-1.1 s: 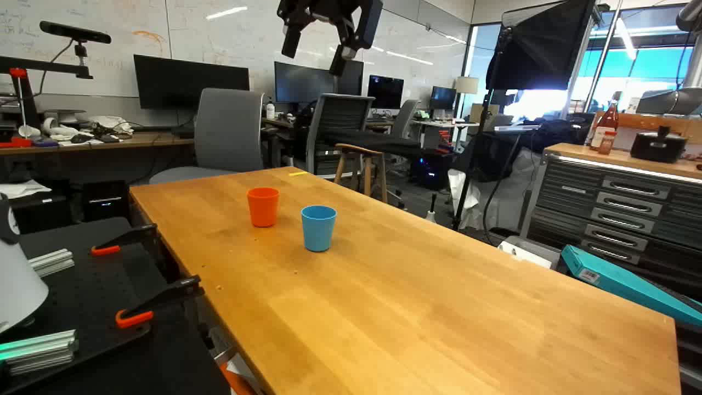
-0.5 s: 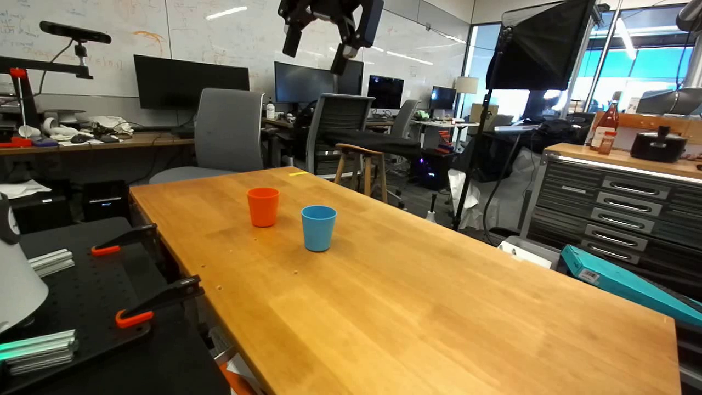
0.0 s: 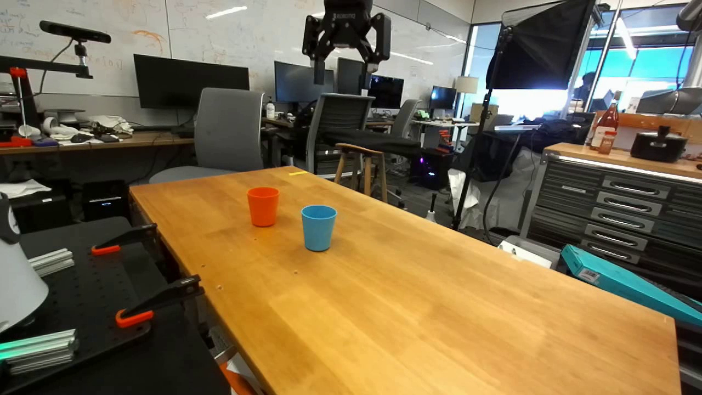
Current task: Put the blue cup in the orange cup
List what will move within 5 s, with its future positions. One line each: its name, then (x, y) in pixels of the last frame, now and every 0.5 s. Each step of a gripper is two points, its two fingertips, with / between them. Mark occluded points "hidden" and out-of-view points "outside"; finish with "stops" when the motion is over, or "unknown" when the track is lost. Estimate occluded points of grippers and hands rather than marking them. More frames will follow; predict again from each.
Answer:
blue cup: (318, 228) (318, 228) (318, 228) (318, 228) (318, 228) (319, 228) (335, 224) (325, 188) (315, 153) (301, 144) (295, 149)
gripper: (365, 90)/(321, 86) (344, 144)/(305, 139) (332, 185)/(295, 178) (319, 208)/(283, 200) (316, 215)/(285, 210) (314, 224)/(304, 223) (322, 218)/(320, 217) (331, 172)/(330, 171) (311, 136)/(309, 136) (287, 137)/(286, 136) (285, 138)/(283, 137)

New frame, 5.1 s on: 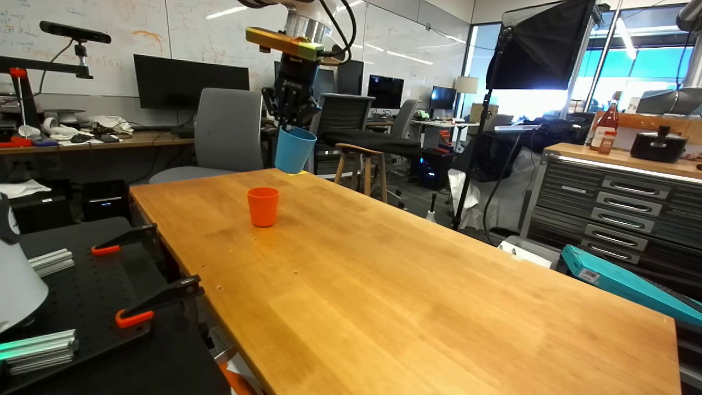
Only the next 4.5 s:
blue cup: (294, 150) (282, 163) (270, 177) (268, 184) (266, 192) (264, 199) stops
gripper: (283, 142)/(281, 141) (265, 163)/(264, 162) (259, 171)/(257, 170) (257, 170)/(255, 170) (271, 178)/(259, 176) (282, 172)/(251, 169) (294, 155)/(258, 152) (325, 137)/(289, 136) (345, 122)/(308, 122) (331, 116)/(297, 110)

